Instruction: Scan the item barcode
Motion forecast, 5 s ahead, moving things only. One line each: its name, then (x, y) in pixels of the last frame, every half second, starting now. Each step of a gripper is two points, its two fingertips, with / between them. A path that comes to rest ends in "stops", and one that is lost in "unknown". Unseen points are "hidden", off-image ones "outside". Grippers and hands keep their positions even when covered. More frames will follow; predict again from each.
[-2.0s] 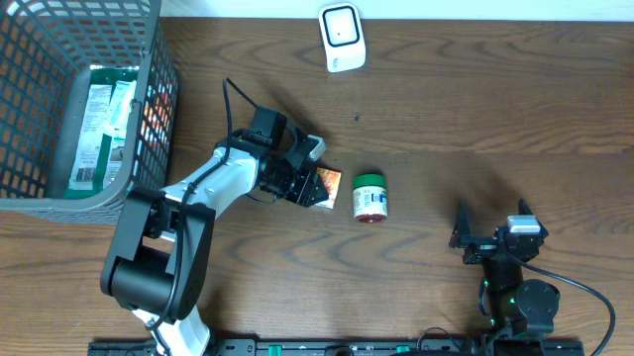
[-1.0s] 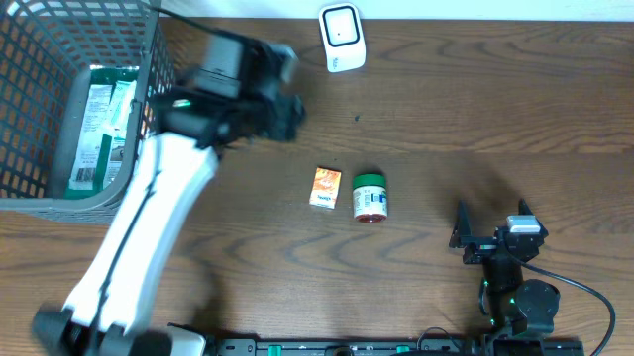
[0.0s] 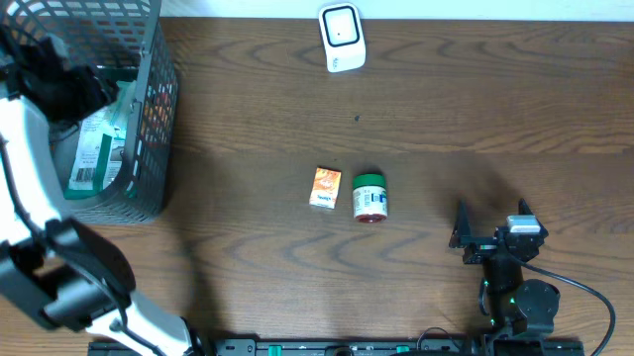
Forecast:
orange tissue pack: (154, 119) (154, 119) (154, 119) (154, 119) (154, 119) (154, 119) hidden (122, 97) (96, 80) (177, 115) (259, 149)
robot's left gripper: (93, 109)/(122, 91) (127, 135)/(151, 119) (133, 139)/(152, 127) (140, 134)/(150, 127) (102, 108)/(113, 100) (134, 132)/(159, 116) (146, 141)/(158, 133) (106, 119)/(116, 111) (107, 115)/(118, 105) (218, 137)/(226, 131) (263, 165)/(270, 161)

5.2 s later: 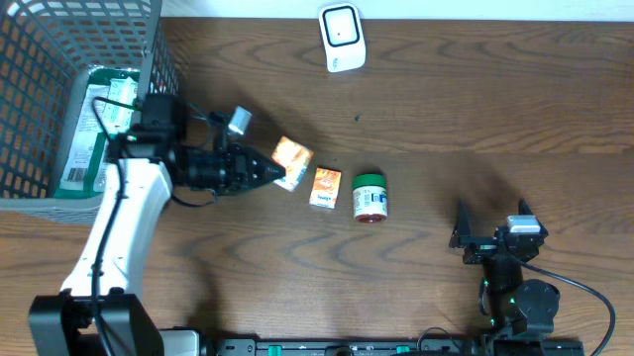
orange tissue pack: (291, 163) (294, 184) (296, 196) stops
robot's left gripper: (278, 176)/(284, 173) (284, 201)/(293, 195) (287, 209)/(297, 204) (279, 214)/(303, 202) (264, 207)/(297, 196) (208, 157)/(251, 148) (51, 92)/(101, 62) (21, 96)/(74, 64) (79, 113)/(127, 98) (92, 127)/(137, 117) (73, 123)/(114, 103)

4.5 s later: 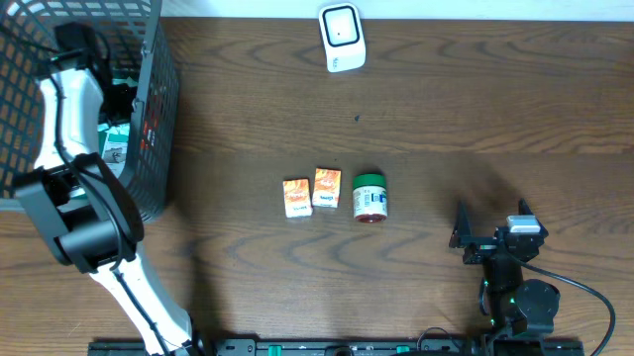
light teal wipes packet: (121, 106) (121, 106) (121, 106) (121, 106) (121, 106) (121, 105) (122, 104) (123, 102) (108, 83) (93, 71) (110, 161)
red packet: (152, 121) (152, 121) (152, 121) (153, 117) (154, 114) (156, 110) (160, 107) (164, 103) stops
robot's left gripper: (89, 126)/(135, 116) (72, 123)/(113, 103) (86, 137)/(124, 116) (107, 123)/(131, 109) (108, 120)/(131, 106) (105, 124)/(130, 110) (126, 114)/(146, 102) (132, 122)/(147, 112) (136, 116)/(138, 116) (51, 44)/(53, 43) (74, 102)/(97, 85)

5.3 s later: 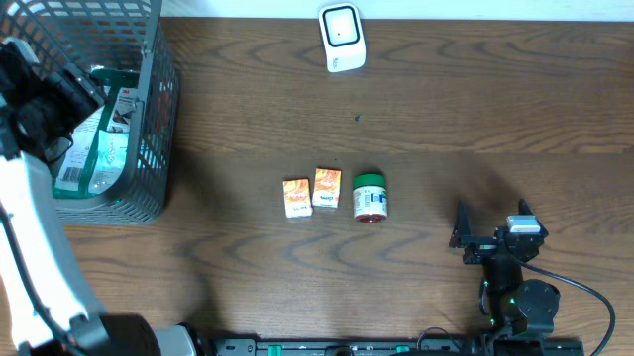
grey plastic basket: (83, 109) (83, 109) (83, 109) (83, 109) (86, 108) (101, 103) stops
light teal wipes packet: (110, 161) (110, 161) (112, 155) (113, 149) (121, 138) (152, 110) (156, 105) (157, 100) (143, 89) (99, 59) (150, 88)
green and white 3M package: (101, 133) (101, 133) (101, 132) (102, 131) (107, 129) (130, 123) stops
red packet: (164, 103) (164, 103) (164, 103) (164, 103) (169, 102) (190, 97) (190, 97) (190, 97) (190, 100) (189, 108) hidden
robot's left gripper: (64, 113)/(98, 83) (82, 156)/(109, 125) (102, 172)/(127, 143) (119, 153)/(135, 130) (128, 136)/(146, 113) (148, 121)/(173, 102) (149, 118)/(173, 99) (153, 112)/(163, 104) (149, 106)/(151, 104) (61, 57)/(63, 55) (149, 102)/(151, 101)

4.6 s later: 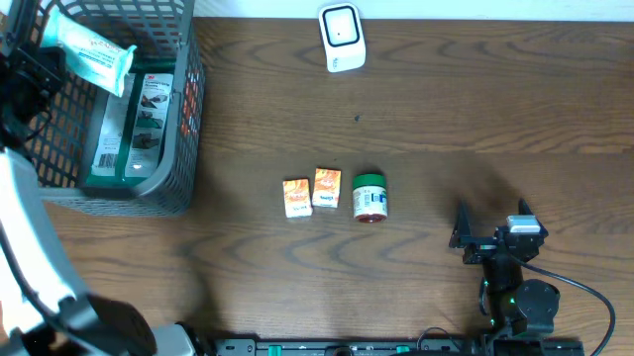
light teal wipes packet: (87, 51) (173, 101) (260, 150) (262, 157) (264, 164) (266, 170) (266, 178) (266, 187) stops
robot's left gripper: (60, 56)/(61, 54) (186, 113)/(188, 112) (237, 134)/(239, 134) (249, 138)/(252, 139) (249, 146)/(251, 147) (258, 156)/(260, 156) (264, 159)/(269, 160) (278, 159)/(301, 165) (207, 107)/(238, 101) (85, 123)/(120, 102) (38, 105)/(75, 86)

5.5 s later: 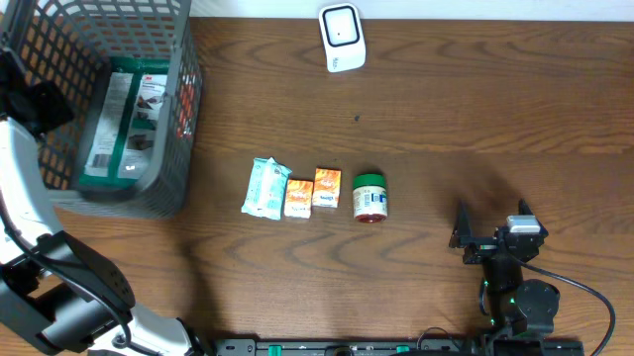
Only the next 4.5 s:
grey plastic basket: (97, 105) (89, 107) (80, 114) (72, 122) stops
green and white 3M package: (126, 123) (110, 123) (96, 134) (81, 147) stops
red packet: (185, 111) (172, 119) (161, 128) (147, 137) stops
robot's left gripper: (22, 124)/(58, 107) outside/(18, 126) outside outside (34, 83)/(70, 60) (76, 85)/(113, 71) (57, 60)/(97, 45) (64, 44)/(116, 38) (98, 70)/(145, 68) (89, 59)/(137, 54)

